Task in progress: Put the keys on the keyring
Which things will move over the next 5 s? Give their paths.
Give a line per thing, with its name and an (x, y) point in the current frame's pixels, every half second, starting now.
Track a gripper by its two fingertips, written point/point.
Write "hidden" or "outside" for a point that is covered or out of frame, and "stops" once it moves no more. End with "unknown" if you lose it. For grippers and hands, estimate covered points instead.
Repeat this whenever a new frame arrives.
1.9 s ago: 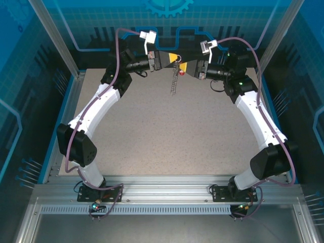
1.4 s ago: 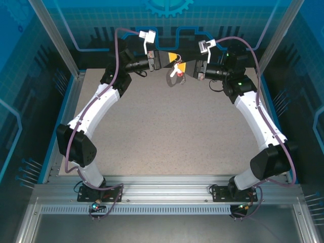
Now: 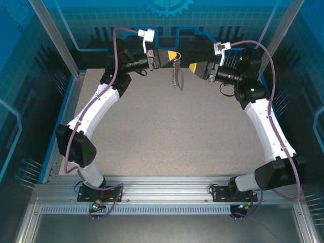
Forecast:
metal holder with keyrings: (178, 74) (173, 76) (173, 76) (174, 76) (176, 75) (178, 75) (178, 77) (175, 84) (174, 88) (176, 85) (176, 86)
key with red tag: (178, 66) (179, 66) (179, 65) (179, 64) (181, 63) (184, 62) (185, 61) (183, 65) (180, 68) (182, 72) (181, 67)
robot's left gripper: (175, 54)/(175, 54) (176, 54)/(176, 54) (176, 53)/(176, 53) (176, 53)/(176, 53) (176, 53)/(176, 53) (176, 53)/(176, 53) (176, 56)/(176, 56) (175, 65)/(175, 66) stops
robot's right gripper: (191, 66)/(193, 66) (181, 68)/(185, 67) (179, 66)/(183, 65) (177, 66)/(180, 64) (178, 66)/(180, 66) (183, 67)/(183, 67) (184, 67)/(184, 67) (183, 72)/(183, 72) (179, 74)/(179, 74) (181, 78)/(181, 78) (181, 74)/(181, 74)

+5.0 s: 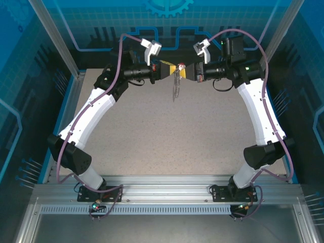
metal holder with keyrings: (176, 86) (176, 85) (178, 89) (180, 94) (170, 92) (157, 91) (158, 105) (158, 115) stops
key with red tag: (181, 67) (181, 65) (182, 72) (183, 79) (172, 78) (163, 87) (166, 111) (163, 130) (160, 136) stops
robot's left gripper: (175, 68)/(175, 68) (175, 66)/(175, 66) (171, 67)/(175, 70) (153, 65)/(161, 67) (137, 69)/(146, 69) (133, 71)/(141, 70) (133, 75)/(142, 75) (134, 79)/(142, 78) (126, 81)/(139, 80) (108, 95)/(127, 95) (101, 117)/(119, 115)
robot's right gripper: (181, 74)/(181, 74) (180, 71)/(180, 71) (183, 75)/(183, 75) (182, 85)/(182, 85) (176, 86)/(176, 86) (163, 90)/(163, 90) (168, 121)/(168, 121) (164, 132)/(164, 132) (167, 122)/(179, 122) (211, 103)/(227, 107) (220, 112)/(237, 114)

